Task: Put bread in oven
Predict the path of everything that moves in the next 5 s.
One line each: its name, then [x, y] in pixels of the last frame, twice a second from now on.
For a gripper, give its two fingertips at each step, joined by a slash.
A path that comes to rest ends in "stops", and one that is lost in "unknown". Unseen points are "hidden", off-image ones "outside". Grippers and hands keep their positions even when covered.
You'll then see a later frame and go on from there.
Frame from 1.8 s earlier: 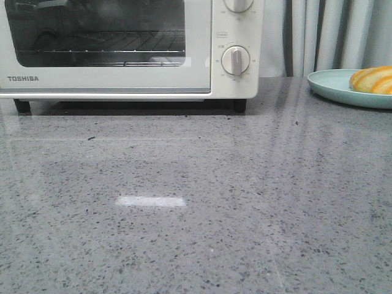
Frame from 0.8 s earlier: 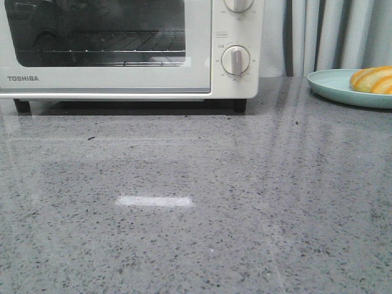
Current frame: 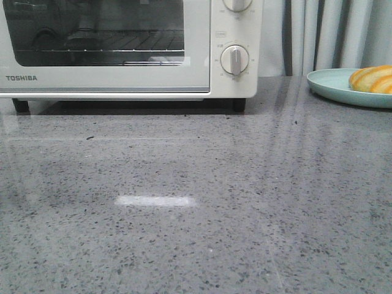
toaster oven door: [104, 40] [104, 40] [104, 40] [103, 44] [102, 50] [99, 76] [95, 121] stops
left gripper: outside outside outside outside outside [34, 53]/[34, 74] [32, 97]/[27, 116] outside outside outside outside
right gripper: outside outside outside outside outside outside outside outside [387, 79]/[391, 71] [385, 92]/[391, 83] outside

